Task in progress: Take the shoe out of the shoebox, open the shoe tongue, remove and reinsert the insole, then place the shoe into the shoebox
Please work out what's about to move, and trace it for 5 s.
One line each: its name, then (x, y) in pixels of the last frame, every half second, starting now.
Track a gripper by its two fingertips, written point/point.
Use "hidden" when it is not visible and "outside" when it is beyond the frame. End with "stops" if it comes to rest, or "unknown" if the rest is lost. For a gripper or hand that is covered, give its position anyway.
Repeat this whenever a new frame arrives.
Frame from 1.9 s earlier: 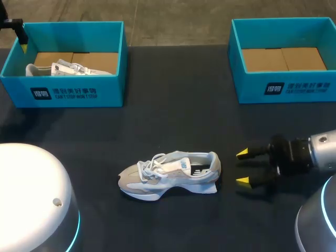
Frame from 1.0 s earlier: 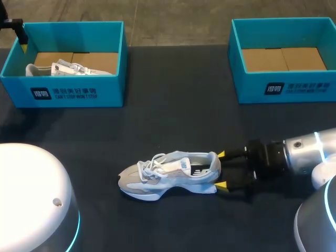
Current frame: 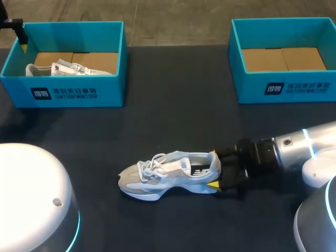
robot's left gripper: (23, 51)/outside (23, 51)/outside (23, 51)/outside (23, 50)/outside (42, 56)/(12, 65) (49, 57)/(26, 72) (65, 80)/(51, 99) (71, 94)/(73, 112) (92, 113)/(110, 125) (99, 120)/(126, 128) (114, 141)/(146, 142)
robot's right gripper: (208, 185)/(206, 162) (203, 188)/(200, 164) (201, 186)/(198, 165) stops

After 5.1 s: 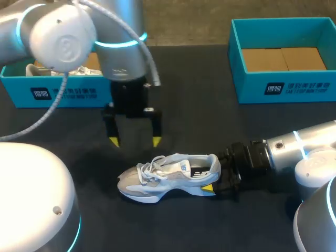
robot's left gripper: (121, 144)/(154, 143) (136, 150)/(168, 147) (160, 155)/(190, 154) (169, 162)/(197, 163) (165, 168)/(191, 171) (167, 169)/(183, 173) (162, 165)/(174, 166) (162, 163)/(170, 162) (153, 160)/(155, 159) (128, 167)/(129, 167) (118, 171)/(124, 169)

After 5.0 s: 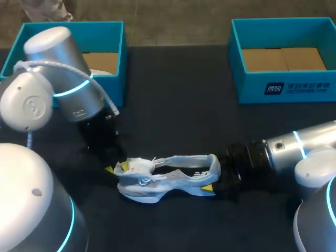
robot's left gripper: (118, 171)/(124, 169) (108, 161)/(129, 154) (127, 143)/(137, 144) (152, 136)/(152, 136) (160, 140)/(160, 140) (176, 151)/(176, 151) (188, 158)/(188, 159) (188, 162)/(188, 162) (187, 175)/(187, 175) (176, 186)/(176, 186) (180, 181)/(179, 189)

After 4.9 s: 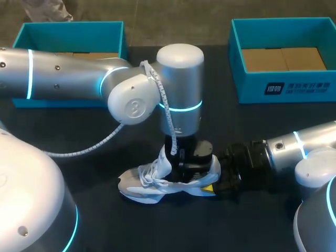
blue and black insole: (172, 177) (172, 177) (172, 177) (173, 175) (173, 175) (173, 174) (173, 173) (173, 171) (174, 170) (175, 169) (177, 168)
robot's left gripper: (179, 182)/(177, 189) (182, 179)/(181, 190) (180, 175)/(179, 187) (180, 178)/(179, 182) (180, 173)/(180, 174) (179, 170)/(178, 170) (177, 169)/(177, 170) (177, 166)/(177, 167) (170, 162)/(170, 163) (174, 162)/(174, 162) (177, 161)/(177, 161)

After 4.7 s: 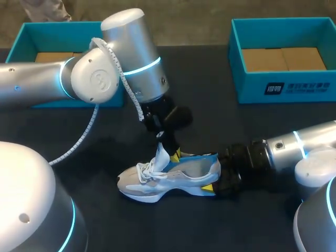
blue and black insole: (176, 169) (177, 168) (177, 168) (177, 169) (177, 169) (177, 169) (177, 169) (178, 168) (179, 167) (181, 166) (182, 165)
robot's left gripper: (177, 161)/(176, 161) (179, 162)/(178, 165) (181, 152)/(178, 163) (186, 153)/(182, 167) (190, 156)/(189, 175) (191, 155)/(191, 171) (193, 159)/(195, 174) (194, 156)/(197, 168) (199, 159)/(200, 160) (198, 153)/(201, 164) (199, 153)/(201, 162)

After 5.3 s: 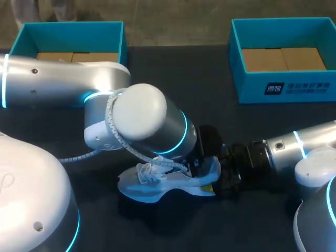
blue and black insole: (183, 164) (187, 157) (193, 145) (198, 134) (202, 124) (206, 113) (206, 98) (201, 87) (191, 81) (175, 77) (169, 74)
robot's left gripper: (202, 156)/(202, 158) (206, 149)/(207, 151) (213, 135)/(213, 137) (224, 123)/(224, 124) (222, 112)/(222, 113) (226, 106)/(226, 107) (230, 86)/(229, 87) (218, 79)/(218, 80) (213, 55)/(212, 55) (182, 51)/(182, 52) (180, 48)/(179, 48)

